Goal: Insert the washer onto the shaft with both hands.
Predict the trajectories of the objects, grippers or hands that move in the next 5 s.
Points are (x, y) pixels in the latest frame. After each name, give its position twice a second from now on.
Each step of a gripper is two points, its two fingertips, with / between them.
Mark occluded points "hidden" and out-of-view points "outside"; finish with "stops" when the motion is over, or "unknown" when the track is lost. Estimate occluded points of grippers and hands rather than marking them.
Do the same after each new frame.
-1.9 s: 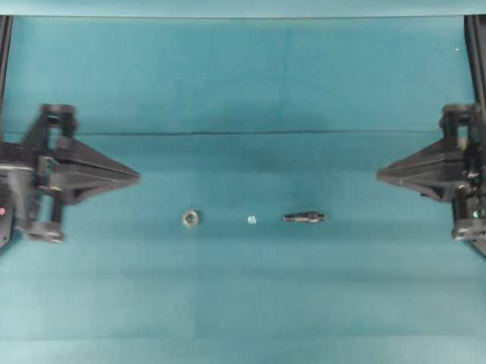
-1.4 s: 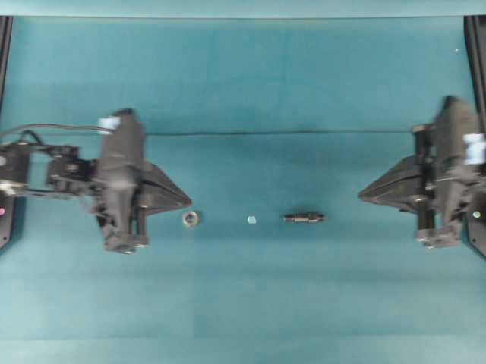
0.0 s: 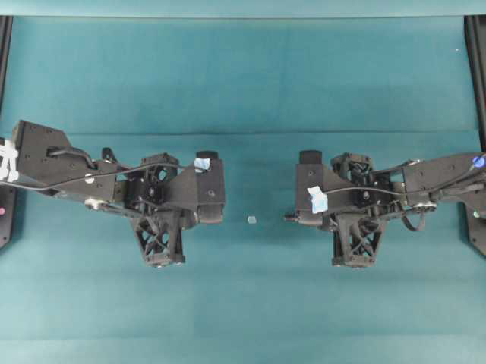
robot's left gripper: (202, 222)/(202, 223) (197, 202)/(200, 248) (197, 196)/(201, 240) (189, 197)/(193, 240) (198, 199)/(202, 241) (198, 200)/(202, 243) (198, 200)/(201, 243) (198, 201)/(202, 243) (197, 207)/(200, 237) (197, 214)/(199, 232) (200, 216)/(201, 233)
robot's right gripper: (317, 225)/(317, 225) (317, 244)/(316, 200) (315, 242)/(311, 193) (314, 245)/(311, 199) (320, 244)/(316, 198) (318, 242)/(315, 197) (318, 238)/(316, 193) (318, 238)/(316, 194) (318, 229)/(317, 203) (317, 219)/(317, 213) (317, 218)/(317, 213)

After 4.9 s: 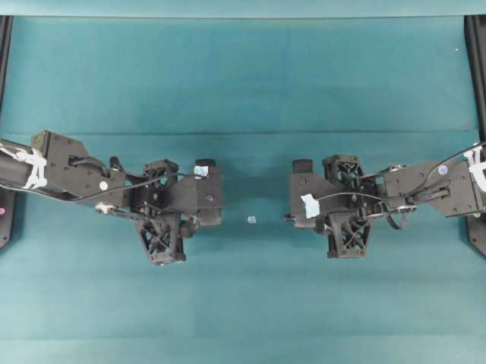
silver metal washer: (192, 221) (192, 224) (188, 221) (203, 214) (215, 211) (238, 212) (248, 211) (255, 212) (263, 214) (269, 215) (273, 216)
dark threaded metal shaft: (305, 218) (305, 218) (297, 211) (285, 217) (282, 217) (278, 216) stops
robot's left gripper: (199, 215)/(200, 232) (201, 217)/(202, 235) (195, 213)/(197, 231) (207, 203)/(208, 221) (216, 200)/(216, 219) (240, 201)/(241, 220) (248, 199)/(250, 218) (257, 199)/(259, 218) (263, 202)/(265, 221) (270, 205)/(272, 224) (276, 205)/(278, 224)
robot's right gripper: (317, 218)/(317, 213) (317, 218)/(317, 213) (306, 214)/(306, 210) (293, 222)/(293, 217) (290, 222)/(290, 216) (287, 221)/(287, 216) (285, 221)/(285, 216) stops

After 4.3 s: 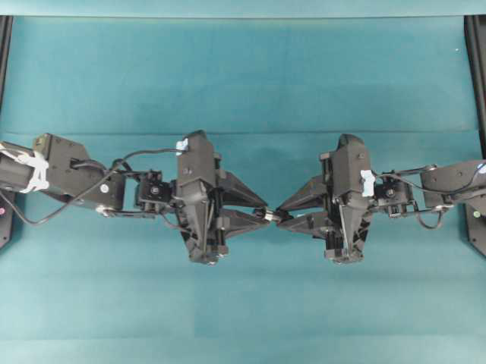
silver metal washer: (267, 215) (272, 215) (276, 216) (278, 216) stops
robot's left gripper: (268, 203)/(269, 222) (273, 205)/(275, 224) (280, 206)/(282, 225) (280, 206)/(282, 225) (280, 206)/(282, 224) (272, 198)/(276, 234) (259, 202)/(258, 247) (221, 206)/(217, 249) (216, 205)/(212, 248) (219, 199)/(217, 242) (210, 198)/(209, 241)

